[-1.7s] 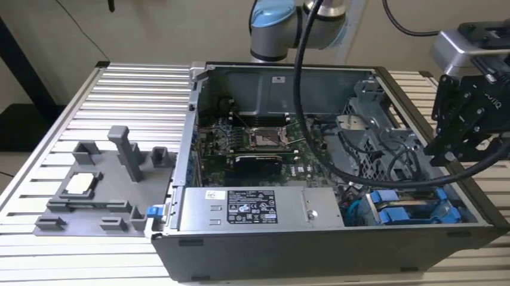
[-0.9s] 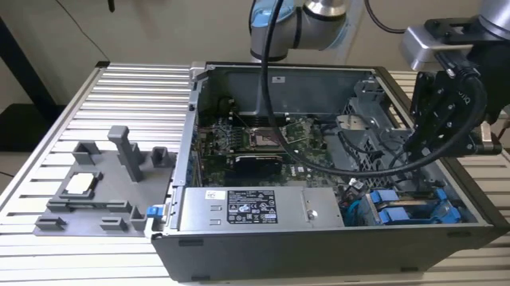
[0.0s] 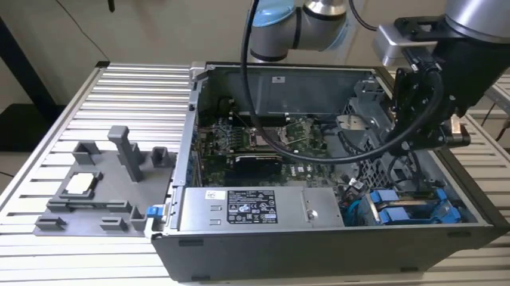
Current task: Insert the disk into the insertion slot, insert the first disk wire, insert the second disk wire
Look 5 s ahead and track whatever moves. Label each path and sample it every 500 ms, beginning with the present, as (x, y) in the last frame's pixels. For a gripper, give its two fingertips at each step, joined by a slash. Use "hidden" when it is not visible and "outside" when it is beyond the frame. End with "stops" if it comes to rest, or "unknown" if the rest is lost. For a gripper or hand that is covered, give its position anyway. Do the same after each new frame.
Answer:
gripper: (394, 143)/(398, 152) (388, 145)/(392, 154) (383, 146)/(388, 155) (383, 147)/(387, 156) (381, 149)/(386, 158) (379, 150)/(383, 159) (376, 150)/(381, 159) (373, 151)/(378, 160) stops

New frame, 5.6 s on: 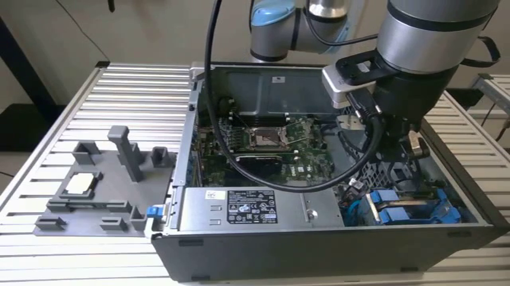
black disk cable: (355, 149) (355, 149) (356, 149) (358, 149) (358, 149) (358, 149) (358, 149) (358, 152) (360, 155) (363, 159) (367, 160)
gripper: (371, 150)/(376, 159) (371, 150)/(376, 159) (371, 150)/(376, 158) (372, 152)/(375, 156) (373, 153)/(375, 156) (373, 153)/(375, 156) (373, 153)/(375, 156) (374, 155)/(375, 158) (374, 159)/(376, 162) (376, 163)/(378, 166) (382, 167)/(383, 171)

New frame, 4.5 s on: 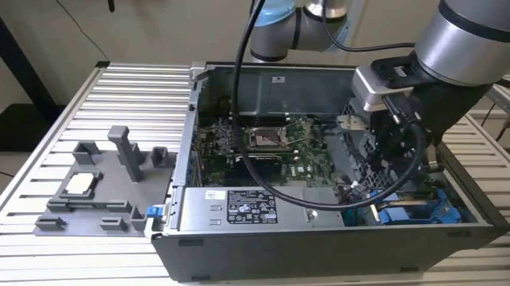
black disk cable: (363, 159) (367, 160) (370, 160) (366, 156) (356, 149) stops
gripper: (376, 163)/(378, 166) (382, 167)/(383, 171) (388, 172)/(390, 175) (397, 176)/(399, 179) (406, 181)/(408, 185) (407, 181)/(409, 185) (407, 181)/(409, 185) (405, 180)/(407, 184) (402, 175)/(404, 179) (395, 167)/(397, 171) (389, 161)/(391, 164)

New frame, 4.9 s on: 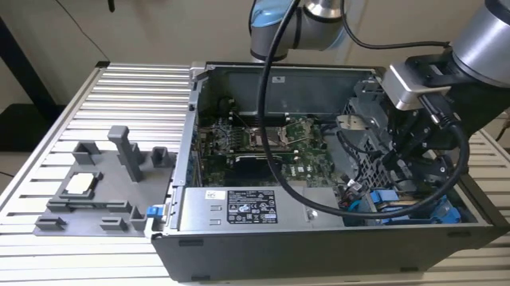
gripper: (390, 162)/(392, 165) (385, 156)/(389, 164) (378, 148)/(386, 163) (374, 146)/(382, 160) (373, 144)/(381, 159) (374, 144)/(382, 158) (371, 146)/(379, 160) (372, 150)/(376, 157) (373, 150)/(376, 155) stops

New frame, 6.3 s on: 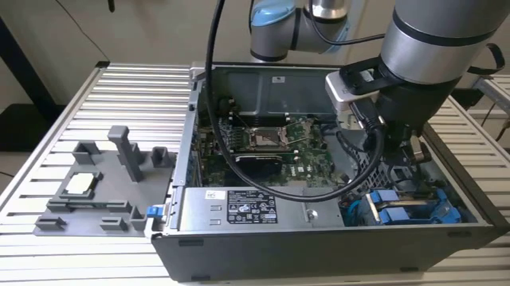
black disk cable: (355, 148) (357, 149) (356, 149) (355, 148) (355, 147) (356, 147) (358, 147) (358, 146) (361, 147) (364, 149) (368, 151)
gripper: (372, 147)/(378, 159) (373, 149)/(377, 157) (375, 153)/(375, 153) (378, 148)/(378, 149) (374, 146)/(379, 154) (373, 149)/(378, 157) (376, 151)/(378, 154) (376, 151)/(378, 154) (376, 152)/(378, 155) (380, 157)/(382, 160) (385, 163)/(387, 167)

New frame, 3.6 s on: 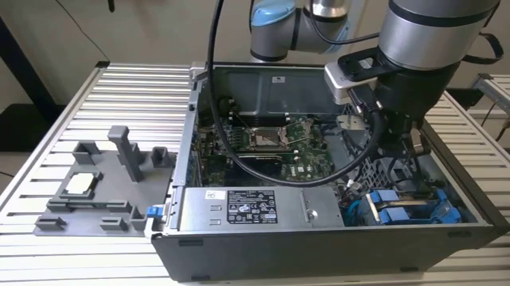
black disk cable: (359, 146) (362, 148) (365, 149) (368, 151) (374, 153) (380, 155) (387, 157) (392, 159) (394, 160) stops
gripper: (376, 151)/(378, 154) (377, 152)/(379, 156) (381, 158)/(383, 162) (386, 165)/(388, 168) (392, 170)/(394, 174) (398, 176)/(401, 179) (405, 179)/(408, 183) (414, 181)/(416, 184) (416, 183)/(418, 186) stops

